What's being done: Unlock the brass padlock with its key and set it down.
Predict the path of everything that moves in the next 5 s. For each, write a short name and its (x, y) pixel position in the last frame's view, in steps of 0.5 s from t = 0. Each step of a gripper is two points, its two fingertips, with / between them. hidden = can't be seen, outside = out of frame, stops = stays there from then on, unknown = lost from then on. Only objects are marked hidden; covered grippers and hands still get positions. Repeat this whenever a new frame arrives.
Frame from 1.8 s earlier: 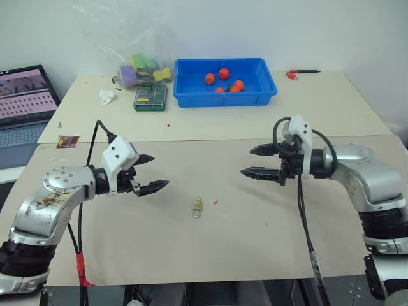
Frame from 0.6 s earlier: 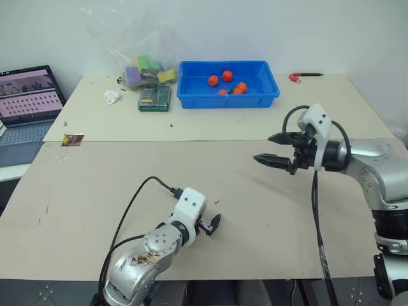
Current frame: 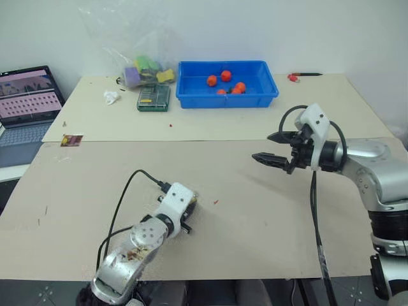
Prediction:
brass padlock: (193, 201) (192, 178) (195, 168) (201, 169) (207, 169) (207, 163) (206, 155) (209, 153) (214, 154) stops
small metal key: (196, 194) (200, 177) (206, 169) (211, 169) (217, 169) (217, 163) (216, 156) (220, 154) (224, 155) stops
left gripper: (191, 198)/(196, 201) (195, 173)/(197, 177) (200, 163)/(201, 168) (206, 163)/(207, 168) (212, 163)/(214, 168) (212, 157)/(213, 163) (210, 149)/(212, 156) (214, 147)/(215, 154) (218, 147)/(219, 155) stops
right gripper: (266, 137)/(251, 156) (242, 144)/(234, 160) (229, 152)/(224, 164) (222, 159)/(219, 166) (215, 167)/(214, 169) (215, 162)/(213, 166) (213, 156)/(210, 163) (216, 152)/(212, 161) (218, 158)/(216, 166) (225, 159)/(223, 168) (227, 154)/(224, 162)

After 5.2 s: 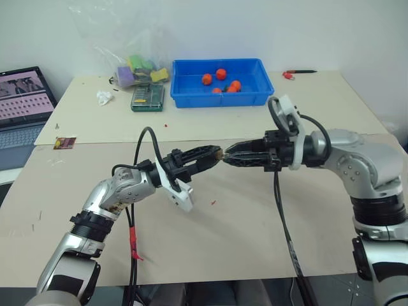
brass padlock: (215, 154) (215, 153) (214, 152) (211, 154) (218, 154) (217, 156) (219, 156) (222, 152) (233, 161) (217, 186) (221, 195)
small metal key: (226, 156) hidden hidden hidden hidden hidden hidden hidden hidden hidden (229, 192)
left gripper: (221, 148)/(221, 156) (220, 147)/(220, 156) (219, 146)/(219, 156) (210, 129)/(215, 159) (200, 133)/(210, 158) (215, 143)/(217, 146) (215, 154)/(217, 156) (214, 161)/(215, 163) (197, 154)/(203, 172) (189, 146)/(199, 179) (193, 151)/(204, 182)
right gripper: (224, 151)/(222, 160) (219, 151)/(218, 157) (214, 150)/(213, 154) (214, 152)/(213, 156) (221, 152)/(219, 157) (221, 154)/(220, 159) (222, 153)/(221, 158) (226, 148)/(224, 153) (234, 157)/(233, 162) (223, 179)/(221, 185) (258, 177)/(253, 184)

